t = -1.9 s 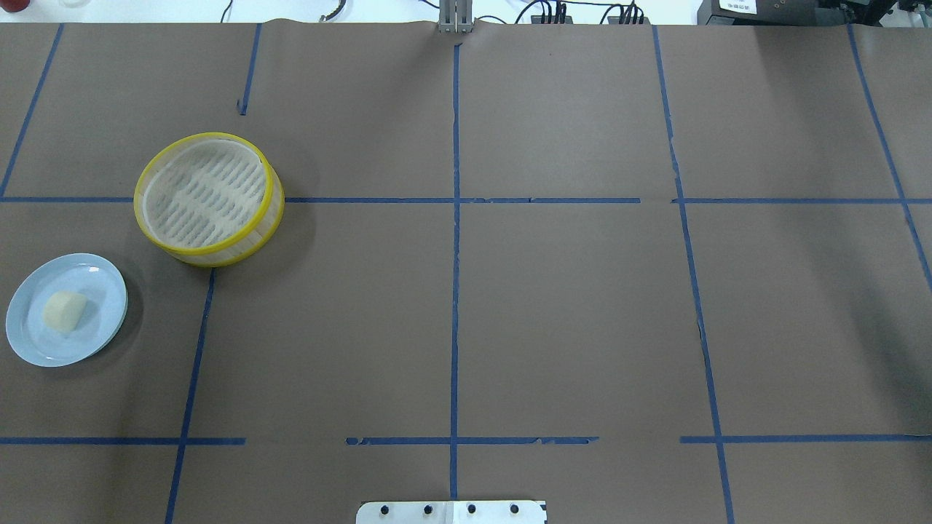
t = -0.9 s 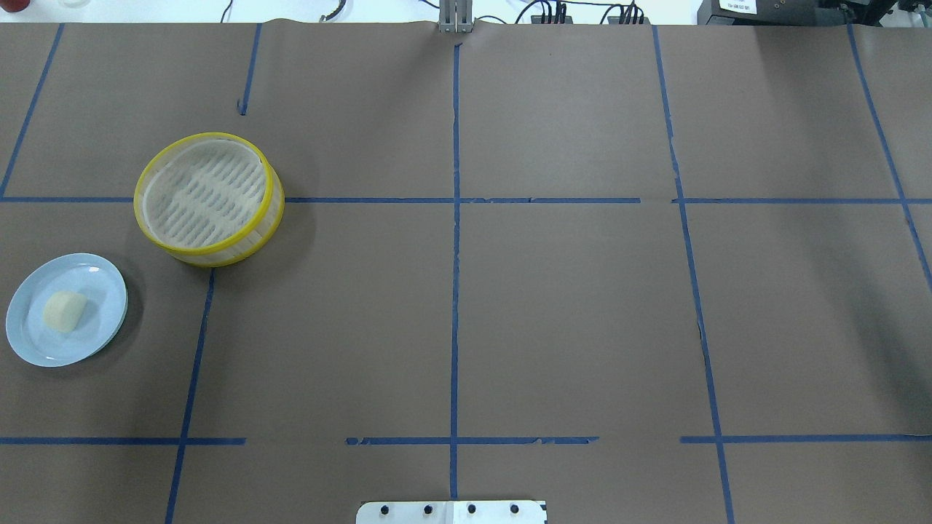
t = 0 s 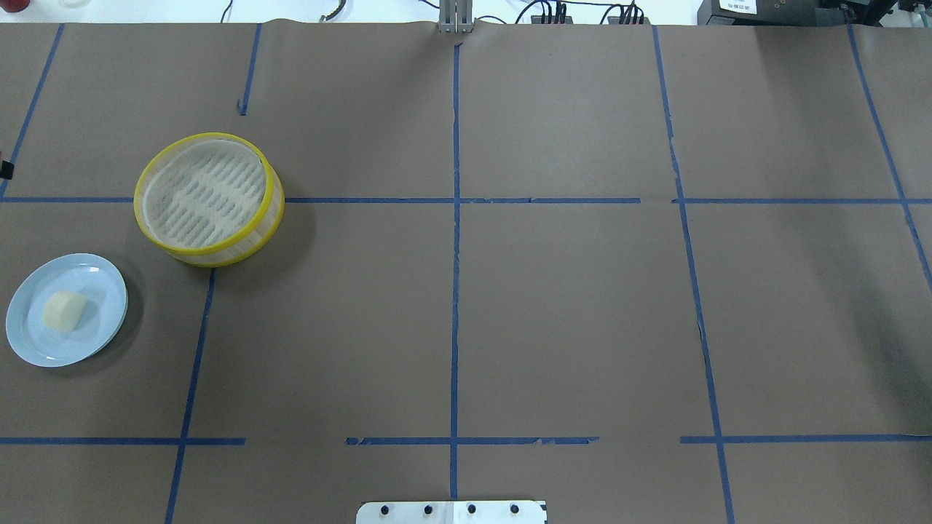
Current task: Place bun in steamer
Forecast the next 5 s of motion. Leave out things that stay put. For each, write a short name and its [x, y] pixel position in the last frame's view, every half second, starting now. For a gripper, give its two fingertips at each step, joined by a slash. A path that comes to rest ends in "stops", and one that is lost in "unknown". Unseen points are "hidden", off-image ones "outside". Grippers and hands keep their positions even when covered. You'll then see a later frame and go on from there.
robot's left gripper: outside [3, 217]/[64, 218] outside/[42, 264] outside/[49, 285] [19, 289]/[74, 292] [33, 298]/[87, 302] [38, 305]/[92, 310] [38, 308]/[88, 313] [48, 310]/[82, 314] [54, 313]/[75, 315] [57, 312]/[73, 314]

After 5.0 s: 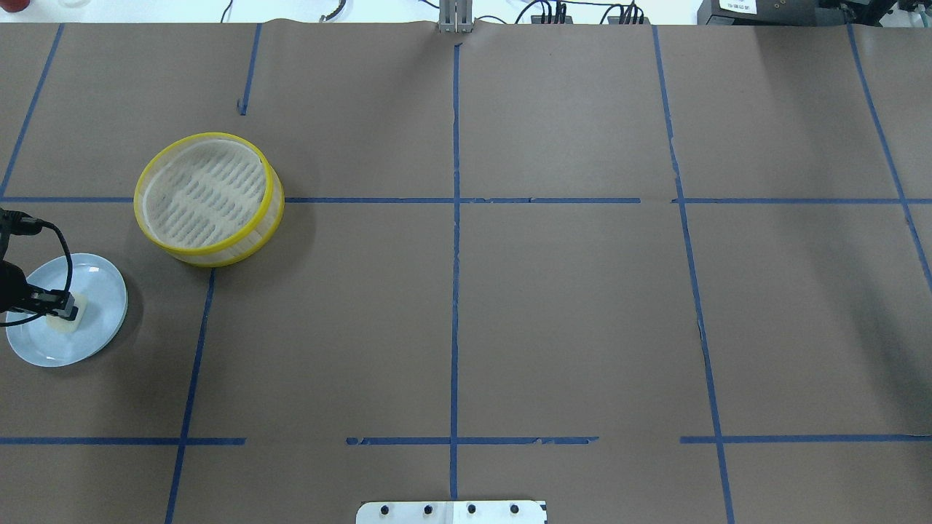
white bun: [66, 313] [56, 312] [51, 290] [83, 217] [158, 168] [195, 176] [205, 191] stops
robot's left gripper: [57, 312]/[73, 314] [50, 314]/[66, 315] [39, 294]/[55, 295] [67, 216]/[81, 217] [148, 164]/[162, 166] [198, 177]/[210, 179] [200, 190]/[212, 191] [198, 194]/[212, 195] [179, 188]/[225, 193] [174, 170]/[227, 176] [92, 142]/[152, 148]

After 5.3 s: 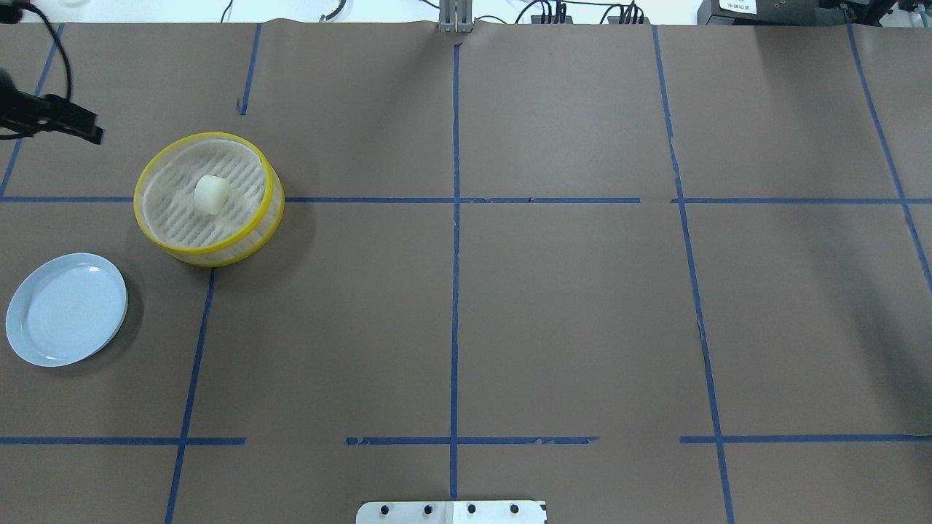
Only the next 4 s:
robot's left gripper: outside/[57, 129] outside outside outside outside stops

